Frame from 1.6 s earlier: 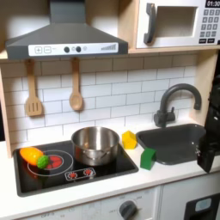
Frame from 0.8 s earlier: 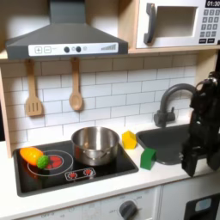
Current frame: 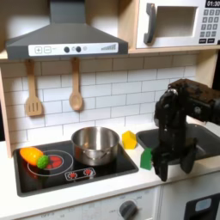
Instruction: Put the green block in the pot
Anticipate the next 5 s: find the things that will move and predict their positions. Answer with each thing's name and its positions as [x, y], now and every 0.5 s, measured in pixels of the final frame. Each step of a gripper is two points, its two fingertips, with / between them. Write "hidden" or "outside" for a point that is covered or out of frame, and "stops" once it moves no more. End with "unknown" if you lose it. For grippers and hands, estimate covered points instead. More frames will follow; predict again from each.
gripper: [163, 177]/[182, 169] [158, 170]/[176, 162] [148, 159]/[164, 151] [132, 147]/[147, 139] [119, 140]/[133, 132] [108, 140]/[120, 132] [99, 141]/[111, 133] [95, 142]/[107, 133] [93, 146]/[105, 137] [95, 156]/[107, 147] [95, 156]/[108, 148]

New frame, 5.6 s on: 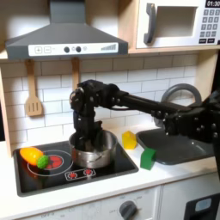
steel pot: [93, 148] [85, 150] [78, 152] [74, 152] [70, 152] [77, 151] [88, 149] [99, 147] [105, 146] stops
gripper: [79, 155]/[91, 146] [71, 158]/[83, 148] [63, 160]/[75, 150] [60, 161]/[72, 151] [66, 162]/[78, 151] [77, 159]/[89, 149] [87, 155]/[99, 146] [100, 153]/[112, 144] [106, 148]/[118, 139] [108, 140]/[120, 132] [124, 133]/[136, 125]

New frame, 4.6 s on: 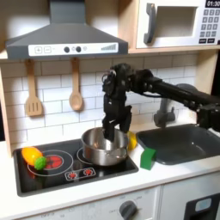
gripper: [109, 138]/[121, 130] [130, 134]/[143, 126] [155, 138]/[170, 132] [165, 146]/[181, 141] [172, 155]/[191, 150] [183, 164]/[203, 158] [194, 174]/[214, 168] [197, 174]/[217, 168] stops

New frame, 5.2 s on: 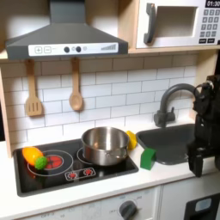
gripper: [197, 174]/[217, 168] [197, 175]/[217, 169] [188, 178]/[208, 173] [168, 165]/[187, 160] [150, 147]/[167, 142] [142, 131]/[146, 130] [132, 116]/[132, 116] [121, 103]/[121, 103] [110, 87]/[110, 87] [104, 79]/[104, 79] [97, 72]/[97, 72]

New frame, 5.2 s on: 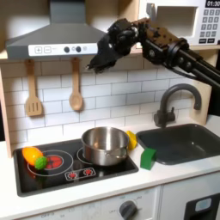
gripper: [95, 67]/[95, 67] [87, 62]/[87, 62] [82, 58]/[82, 58] [83, 56]/[83, 56] [80, 57]/[80, 57] [78, 51]/[78, 51] [74, 49]/[74, 49] [77, 52]/[77, 52] [91, 63]/[91, 63] [114, 81]/[114, 81] [131, 103]/[131, 103]

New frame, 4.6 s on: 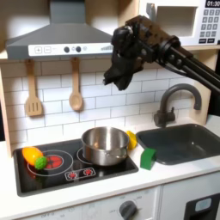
gripper: [118, 85]/[118, 85] [134, 108]/[134, 108] [146, 125]/[149, 125] [154, 137]/[170, 133] [163, 145]/[185, 141] [164, 151]/[188, 148] [155, 158]/[180, 157] [154, 157]/[179, 157] [154, 157]/[179, 157] [153, 157]/[178, 157] [157, 158]/[182, 159]

